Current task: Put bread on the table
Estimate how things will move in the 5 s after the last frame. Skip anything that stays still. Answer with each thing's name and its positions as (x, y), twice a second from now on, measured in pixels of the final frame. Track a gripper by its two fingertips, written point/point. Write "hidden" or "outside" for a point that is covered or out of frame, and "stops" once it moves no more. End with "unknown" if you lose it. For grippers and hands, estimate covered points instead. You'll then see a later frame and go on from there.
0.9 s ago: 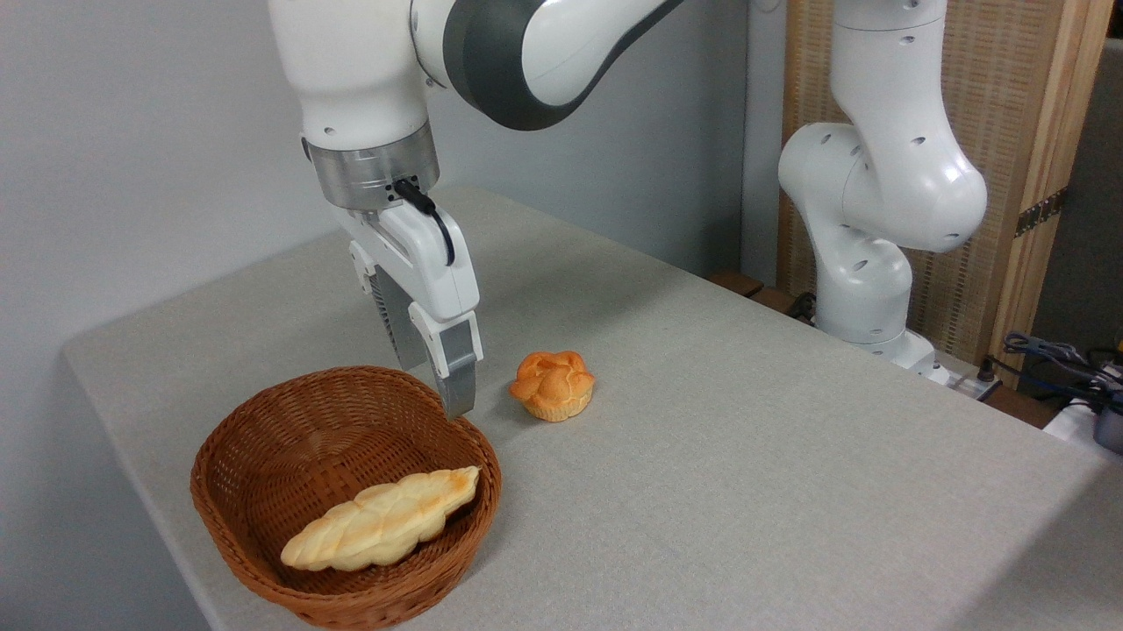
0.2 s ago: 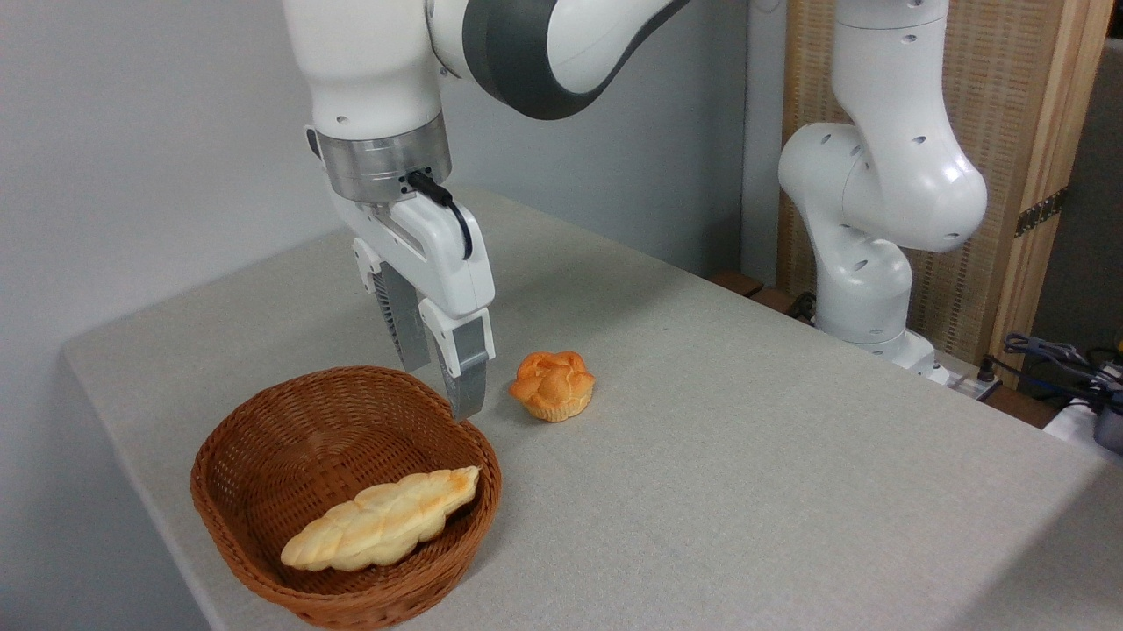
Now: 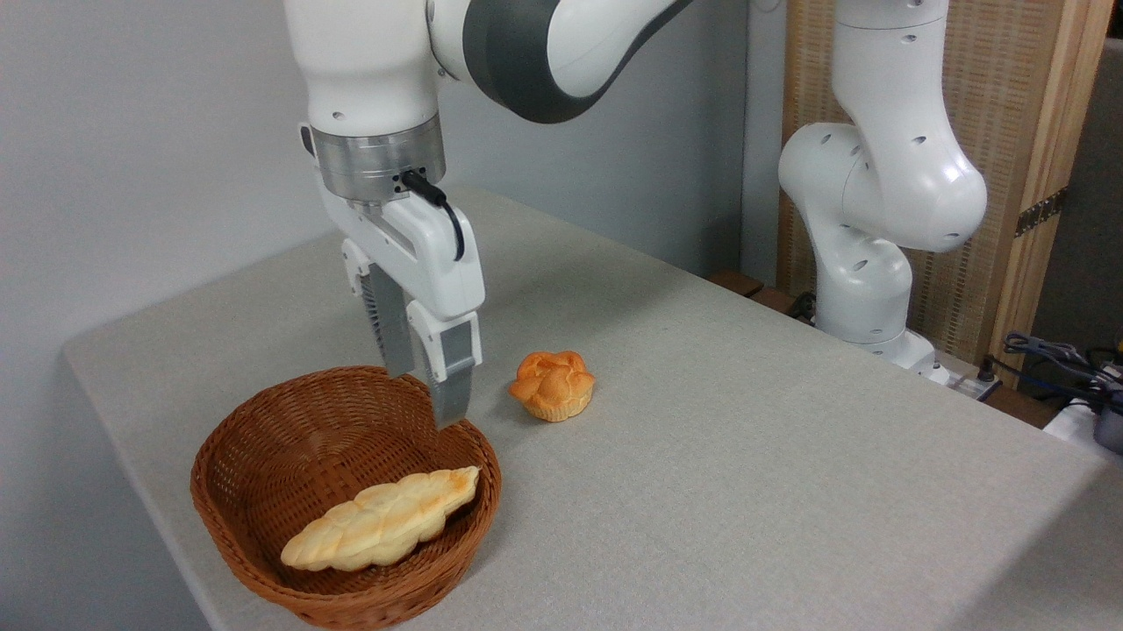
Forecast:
long braided bread loaf: (381, 521) (381, 521) (381, 521) (380, 523) (379, 523) (377, 524) (374, 514) (385, 463) (421, 425) (496, 405) (571, 384)
robot gripper: (397, 375)/(446, 426) (359, 423)/(433, 460) (336, 473)/(418, 501) (335, 504)/(406, 532) (339, 506)/(403, 533) (342, 508)/(400, 535) (342, 494)/(360, 501) (362, 437)/(378, 444) (401, 397)/(417, 404) (470, 382)/(485, 389) (539, 368)/(553, 375)

